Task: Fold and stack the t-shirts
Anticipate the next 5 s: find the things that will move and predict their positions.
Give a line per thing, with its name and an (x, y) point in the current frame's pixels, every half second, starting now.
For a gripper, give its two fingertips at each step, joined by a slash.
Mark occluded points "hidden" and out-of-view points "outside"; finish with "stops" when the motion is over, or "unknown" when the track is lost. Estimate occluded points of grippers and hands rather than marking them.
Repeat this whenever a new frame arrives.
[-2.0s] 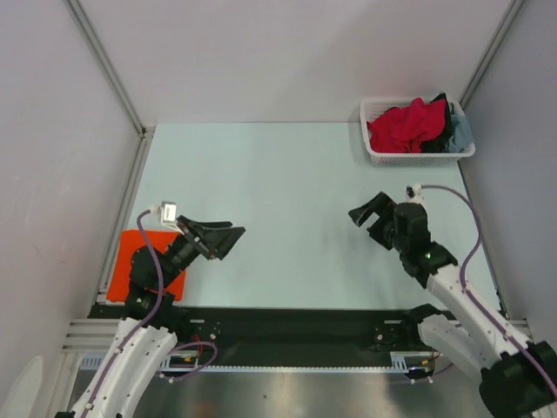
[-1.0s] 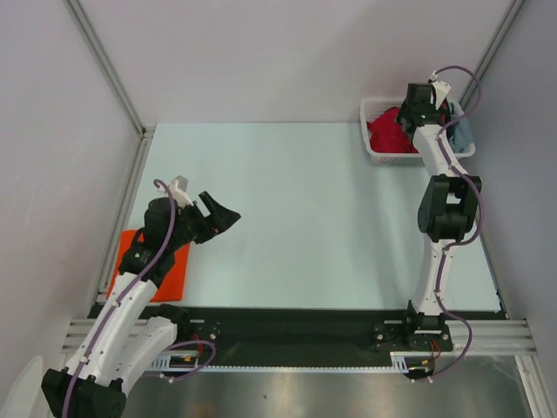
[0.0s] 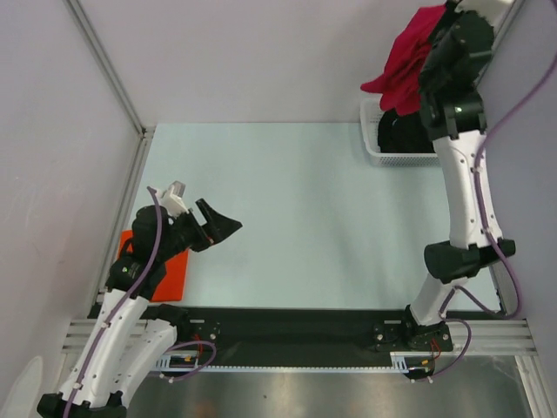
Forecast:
red t-shirt: (412, 61) (368, 150) (325, 238) (315, 258) (314, 257) (311, 253) (257, 196) (253, 205) (288, 248) (300, 263) (308, 259)
robot's left gripper: (222, 231)/(240, 223) (219, 228)/(236, 221) (218, 236)/(238, 227) (269, 260)/(292, 260) (289, 248)/(315, 257) (289, 244)/(289, 244) (202, 181)/(202, 181) (252, 233)/(252, 233) (258, 243)/(281, 248) (233, 268)/(261, 265) (246, 251)/(255, 250)
robot's right gripper: (463, 8)/(463, 8) (418, 89)/(418, 89) (302, 227)/(328, 222) (344, 252)/(363, 258) (361, 261)/(378, 272) (366, 257)/(366, 257) (360, 140)/(360, 140) (375, 169)/(375, 169) (376, 205)/(391, 211) (337, 279)/(356, 280) (357, 270)/(363, 271)

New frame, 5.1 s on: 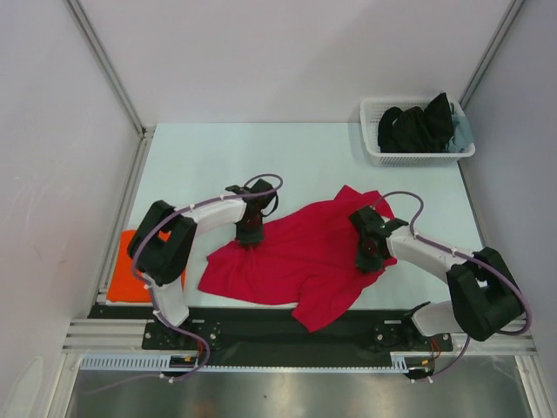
red t-shirt: (309, 258) (320, 239) (322, 238) (322, 238) (322, 238) (321, 237) (315, 231) (305, 185) (311, 221) (306, 274) (306, 254)
robot's left gripper: (250, 248)/(252, 248) (249, 205)/(270, 204) (221, 260)/(239, 256) (214, 261)/(225, 256) (220, 261)/(229, 256) (219, 253)/(219, 253) (212, 243)/(212, 243) (183, 139)/(183, 139) (50, 156)/(50, 156) (141, 129)/(141, 129) (216, 166)/(216, 166)
robot's right gripper: (361, 269)/(364, 270) (370, 214)/(382, 217) (344, 262)/(373, 268) (349, 295)/(364, 301) (348, 310)/(365, 317) (357, 293)/(357, 293) (363, 259)/(363, 259) (437, 132)/(437, 132) (536, 158)/(536, 158) (459, 146)/(459, 146) (388, 178)/(388, 178)

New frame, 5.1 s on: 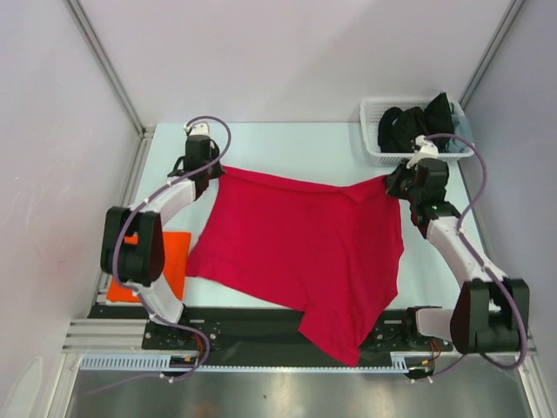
robot's left gripper: (216, 166)/(216, 166) (213, 147)/(213, 147) (211, 168)/(211, 168) (204, 184)/(204, 184) (205, 194)/(205, 194) (186, 209)/(203, 203) (203, 186)/(221, 181) (213, 188)/(218, 187) (215, 186)/(219, 184) (232, 204)/(242, 203) (239, 235)/(247, 235)
robot's right gripper: (386, 179)/(386, 179) (379, 165)/(379, 165) (380, 182)/(380, 182) (374, 225)/(374, 225) (373, 231)/(373, 231) (381, 229)/(401, 239) (394, 219)/(409, 229) (395, 225)/(399, 228) (409, 206)/(415, 209) (373, 197)/(388, 200) (344, 239)/(351, 239)

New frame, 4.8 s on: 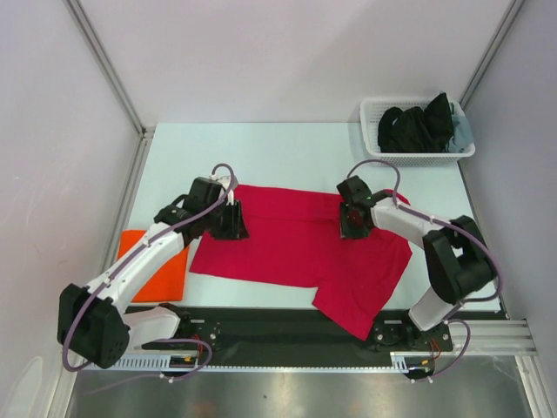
robot's left gripper: (240, 235)/(248, 235) (239, 236)/(246, 236) (238, 236)/(246, 237) (239, 237)/(246, 237) (238, 235)/(246, 235) (258, 215)/(267, 214) (327, 258)/(332, 258) (336, 245)/(342, 244) (336, 241)/(341, 240) (340, 239)/(340, 239) (332, 237)/(332, 237)
robot's right gripper: (345, 238)/(352, 238) (346, 230)/(354, 229) (353, 228)/(354, 228) (346, 231)/(346, 231) (328, 245)/(344, 247) (377, 209)/(388, 215) (386, 232)/(395, 238) (384, 232)/(394, 238) (381, 233)/(392, 238) (383, 232)/(383, 233) (388, 230)/(388, 230)

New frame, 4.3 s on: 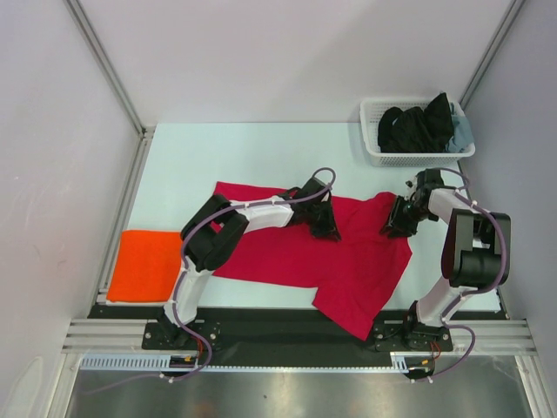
red t-shirt: (312, 246) (312, 247) (312, 248) (312, 248) (312, 248) (312, 248) (314, 246) (317, 243) (320, 240) (325, 236) (326, 235)
robot's left gripper: (340, 239)/(340, 239) (337, 237)/(337, 237) (328, 241)/(328, 241) (311, 237)/(324, 236) (244, 189)/(251, 186) (231, 192)/(237, 190) (230, 194)/(235, 191) (227, 188)/(234, 184) (236, 190)/(240, 186) (239, 174)/(243, 170) (215, 176)/(228, 170)
robot's right gripper: (381, 232)/(387, 235) (386, 232)/(386, 232) (382, 251)/(382, 251) (389, 234)/(401, 244) (395, 198)/(404, 204) (394, 200)/(397, 203) (409, 197)/(409, 197) (409, 194)/(409, 194) (411, 191)/(411, 191) (414, 183)/(416, 185) (433, 191)/(449, 201)

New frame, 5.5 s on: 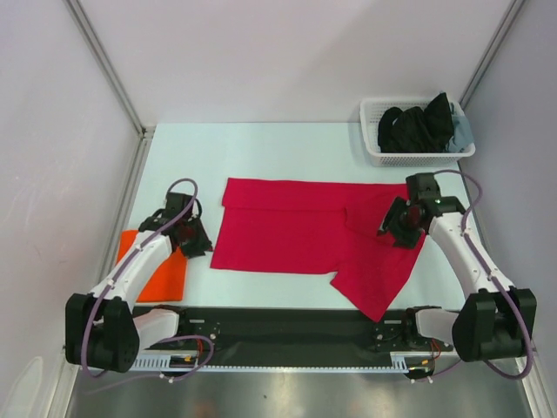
red t-shirt: (326, 235) (326, 235) (326, 235) (326, 235) (326, 235) (326, 234) (323, 234) (321, 234) (319, 229) (322, 219) (323, 216)
robot's left gripper: (205, 252)/(210, 249) (206, 273)/(213, 268) (210, 271)/(216, 266) (214, 265)/(214, 265) (213, 260)/(213, 260) (213, 259)/(213, 259) (209, 260)/(209, 260) (208, 269)/(208, 269) (207, 267)/(207, 267) (211, 241)/(211, 241) (215, 221)/(215, 221)
robot's right gripper: (379, 235)/(393, 244) (378, 251)/(393, 261) (378, 261)/(394, 273) (376, 293)/(388, 302) (384, 294)/(390, 302) (386, 294)/(387, 297) (392, 287)/(392, 287) (399, 283)/(399, 283) (402, 255)/(402, 255) (405, 226)/(405, 226) (399, 214)/(399, 214)

